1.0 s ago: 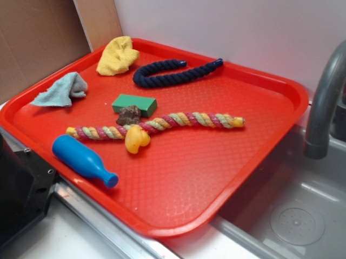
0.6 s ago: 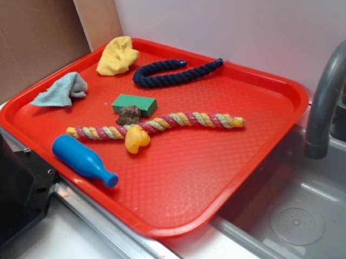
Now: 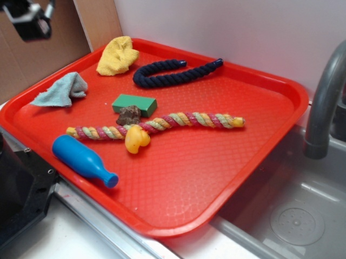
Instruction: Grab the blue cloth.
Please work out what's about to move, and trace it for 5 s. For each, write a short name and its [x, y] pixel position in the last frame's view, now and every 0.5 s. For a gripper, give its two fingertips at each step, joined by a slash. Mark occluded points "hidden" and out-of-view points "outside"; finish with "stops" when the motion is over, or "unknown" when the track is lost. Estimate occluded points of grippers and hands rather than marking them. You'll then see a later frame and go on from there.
light blue cloth: [62, 91] [62, 91] [62, 91] [62, 91] [62, 91] [68, 86] [80, 80] [79, 81] [79, 83] [75, 83] [48, 80]
robot's right gripper: [5, 39]/[46, 36] [39, 68]/[76, 70] [35, 93]/[69, 98] [41, 98]/[70, 106] [42, 98]/[70, 106] [51, 93]/[81, 100] [72, 84]/[99, 94] [61, 59]/[84, 73] [90, 67]/[106, 82] [96, 83]/[107, 94] [72, 71]/[81, 75]

